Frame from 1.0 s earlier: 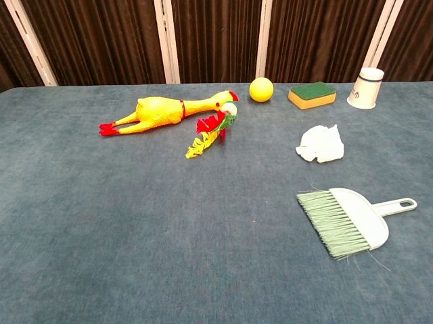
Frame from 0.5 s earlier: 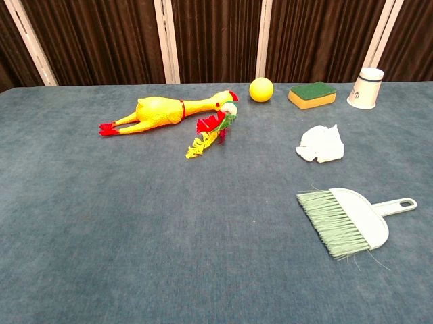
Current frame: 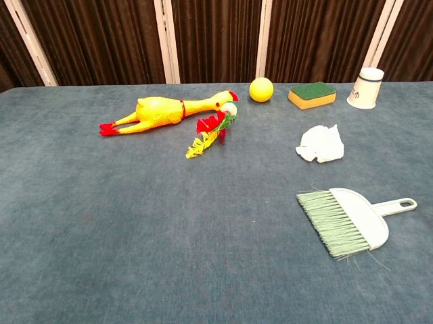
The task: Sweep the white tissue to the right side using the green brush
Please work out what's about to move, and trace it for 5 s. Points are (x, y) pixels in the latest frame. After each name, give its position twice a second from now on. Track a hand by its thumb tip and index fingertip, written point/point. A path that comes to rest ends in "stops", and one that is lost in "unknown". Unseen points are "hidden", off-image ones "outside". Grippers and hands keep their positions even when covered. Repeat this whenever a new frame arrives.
green brush: (350, 221) (350, 221) (350, 221) (350, 221) (349, 219) (343, 192) (320, 153) (316, 143) (355, 121) (374, 99) (358, 115)
crumpled white tissue: (321, 144) (321, 144) (321, 144) (321, 144) (321, 144) (321, 144) (321, 144) (321, 144) (338, 140) (367, 142) (379, 142)
five-fingered robot hand: outside (432, 205)/(408, 176) (415, 217)/(398, 194) (407, 219)/(390, 197) (404, 212)/(393, 197) (397, 177)/(390, 164) (372, 134)/(366, 122) (363, 125)/(358, 114) (406, 102)/(400, 90) (427, 76)/(424, 63) (408, 89)/(404, 77)

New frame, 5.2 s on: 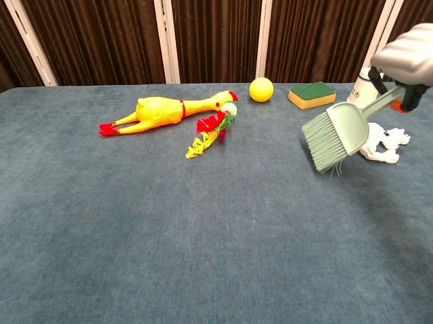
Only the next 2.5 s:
green brush: (344, 132) (409, 110) (420, 97) (405, 104) (348, 171) (322, 196)
crumpled white tissue: (379, 142) (396, 135) (400, 136) stops
five-fingered robot hand: (392, 105)/(385, 94) outside outside outside (409, 153)/(401, 140) (375, 183)/(369, 169)

